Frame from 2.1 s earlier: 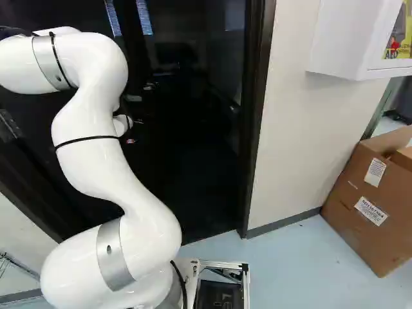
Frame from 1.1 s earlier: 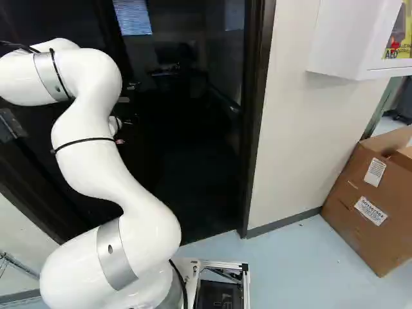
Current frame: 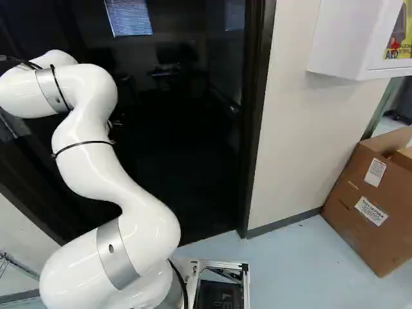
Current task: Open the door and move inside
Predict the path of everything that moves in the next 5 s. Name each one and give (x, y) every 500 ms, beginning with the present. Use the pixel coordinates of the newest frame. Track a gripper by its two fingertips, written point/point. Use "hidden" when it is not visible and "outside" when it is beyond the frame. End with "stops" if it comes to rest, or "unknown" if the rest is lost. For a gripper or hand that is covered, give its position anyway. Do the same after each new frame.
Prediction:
dark brown door: (60, 113) (57, 114) (54, 116) (53, 117) stops
robot gripper: (103, 110)/(123, 110) (108, 110)/(128, 110) (114, 109)/(135, 109) (119, 109)/(141, 109) (121, 108)/(144, 108) (122, 106)/(145, 106) (119, 107)/(144, 108) (121, 109)/(148, 110) (125, 111)/(154, 112) (131, 113)/(162, 115) (137, 115)/(169, 117)

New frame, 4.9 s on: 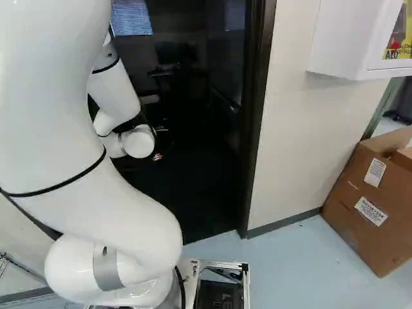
dark brown door: (51, 118) (51, 118) (51, 118) (51, 118) (53, 118) (55, 118) (59, 118) (67, 118) (75, 117) (75, 120) (72, 126)
robot gripper: (135, 115)/(167, 117) (142, 117)/(176, 118) (153, 117)/(187, 118) (158, 116)/(192, 117) (162, 116)/(196, 117) stops

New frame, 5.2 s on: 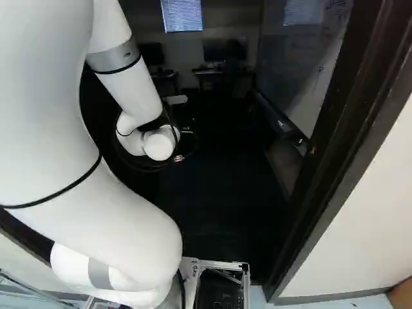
dark brown door: (71, 129) (76, 137) (79, 147) (74, 158) (68, 170) (63, 181) (58, 192) (53, 205) (50, 220) (46, 234) (42, 248)

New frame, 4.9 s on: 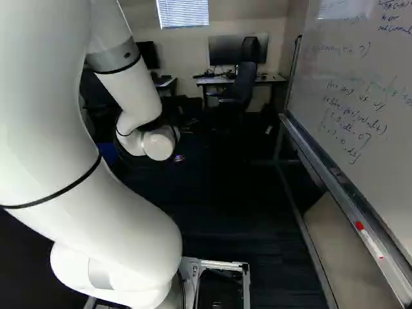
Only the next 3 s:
dark brown door: (42, 245) (39, 257) stops
robot gripper: (162, 116)/(196, 118) (162, 116)/(196, 118) (162, 117)/(197, 119) (162, 117)/(197, 120) (161, 121)/(198, 124) (161, 129)/(202, 132) (161, 137)/(205, 141)

